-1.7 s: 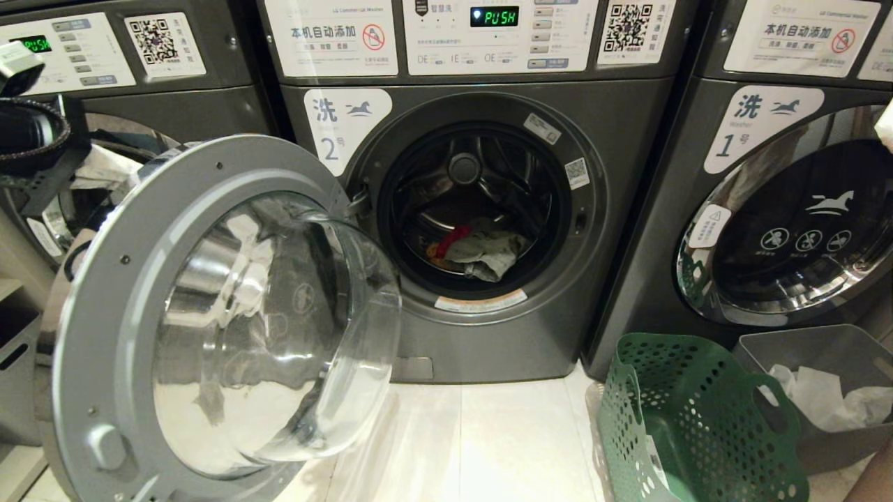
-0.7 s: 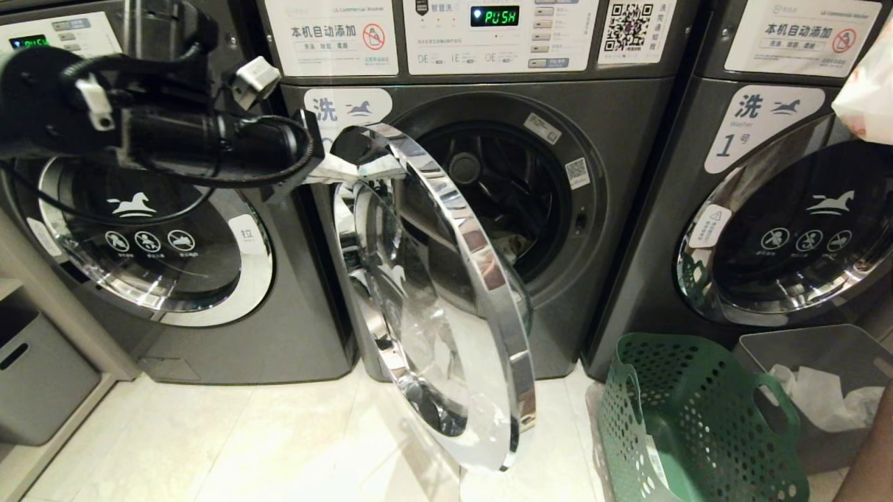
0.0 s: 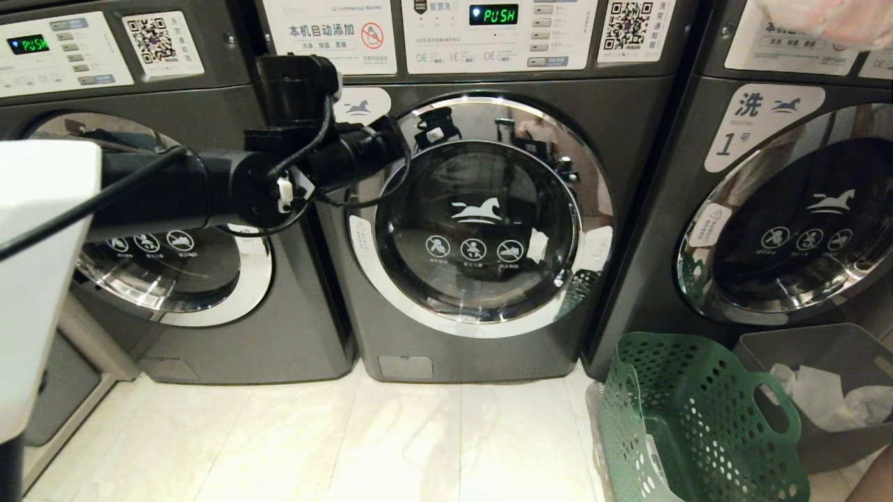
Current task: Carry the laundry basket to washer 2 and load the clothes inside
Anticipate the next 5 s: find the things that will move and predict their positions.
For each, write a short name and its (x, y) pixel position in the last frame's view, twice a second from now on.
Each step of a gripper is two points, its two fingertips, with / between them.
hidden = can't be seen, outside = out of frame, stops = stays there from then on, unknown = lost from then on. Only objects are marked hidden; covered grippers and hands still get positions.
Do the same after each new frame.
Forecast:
left gripper: (416, 144)/(413, 134) (386, 119)/(383, 109) (361, 85)/(357, 74) (336, 46)/(331, 36) (317, 24)/(313, 14) outside outside (32, 71)/(25, 54) outside outside outside
right gripper: outside (813, 332)/(820, 319) (723, 292)/(728, 281) (621, 246)/(624, 236) (621, 241)/(624, 233) (608, 233)/(611, 225) (593, 232)/(596, 224) (579, 231)/(582, 223) stops

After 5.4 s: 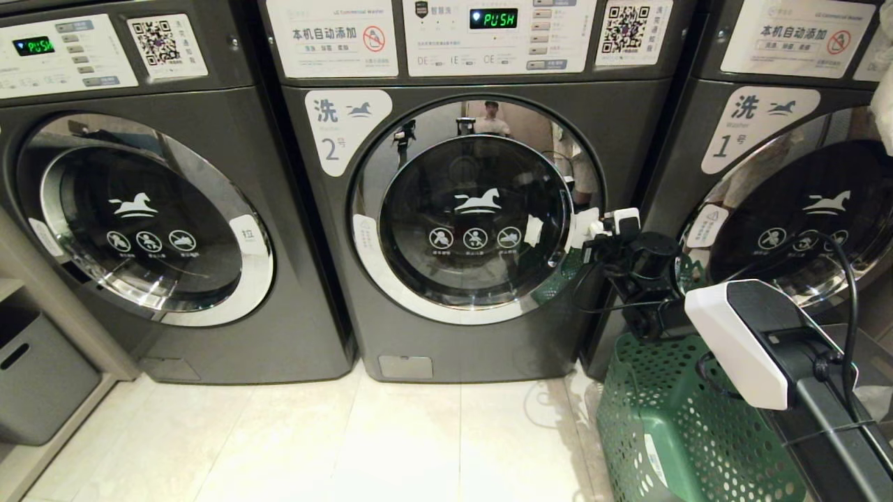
right gripper: (578, 231)/(580, 223) (578, 232)/(581, 224) (581, 252)/(584, 244) (605, 315)/(609, 306) (651, 364)/(656, 355) (700, 371)/(706, 362) (743, 363)/(750, 354) (788, 405)/(795, 394) (819, 459)/(826, 448) outside outside

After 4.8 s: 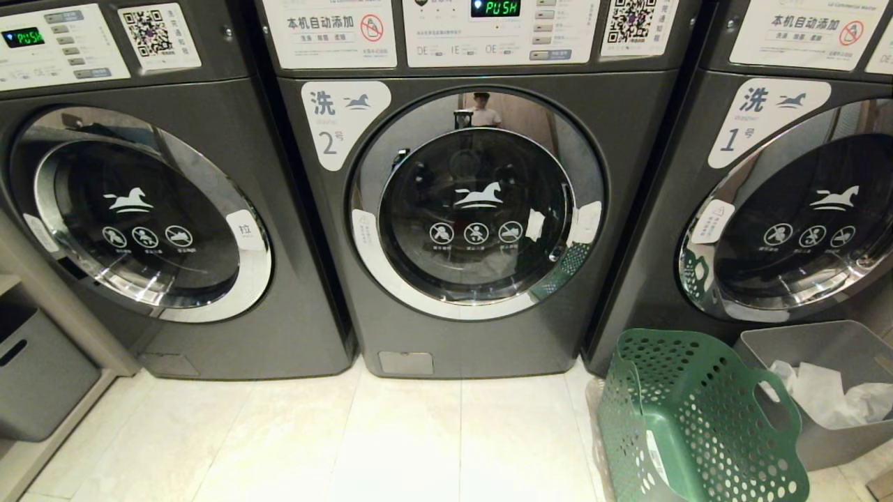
round glass washer door with chrome rim: (476, 204) (476, 206) (476, 212) (477, 232) (478, 252) stops
right gripper: outside outside outside outside outside outside outside (657, 10)/(660, 1) (619, 9)/(622, 0) (584, 10)/(587, 2) (569, 20)/(572, 10)

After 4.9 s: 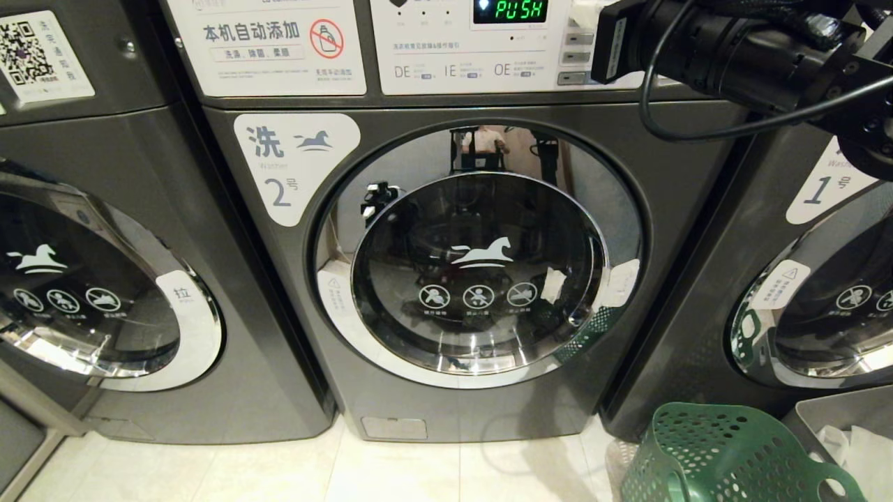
right gripper: (571, 20)/(573, 10) (565, 20)/(568, 10) (582, 33)/(584, 22) (585, 47)/(587, 37) (578, 61)/(580, 51) (571, 75)/(573, 65) (561, 81)/(564, 71) (557, 82)/(560, 72) (571, 82)/(574, 72) (587, 79)/(590, 69) (581, 76)/(584, 66)

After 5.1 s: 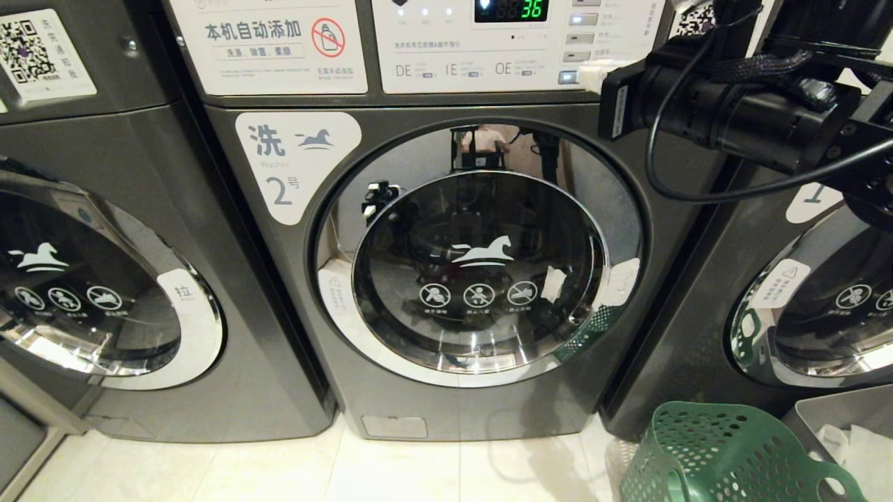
right gripper: (578, 75)/(580, 66) (566, 75)/(569, 65) (557, 74)/(560, 64) (557, 76)/(560, 66) (557, 76)/(560, 67) (560, 77)/(563, 68) (564, 81)/(567, 71) (575, 76)/(578, 67) (587, 106)/(590, 97) (698, 237)/(702, 226) outside

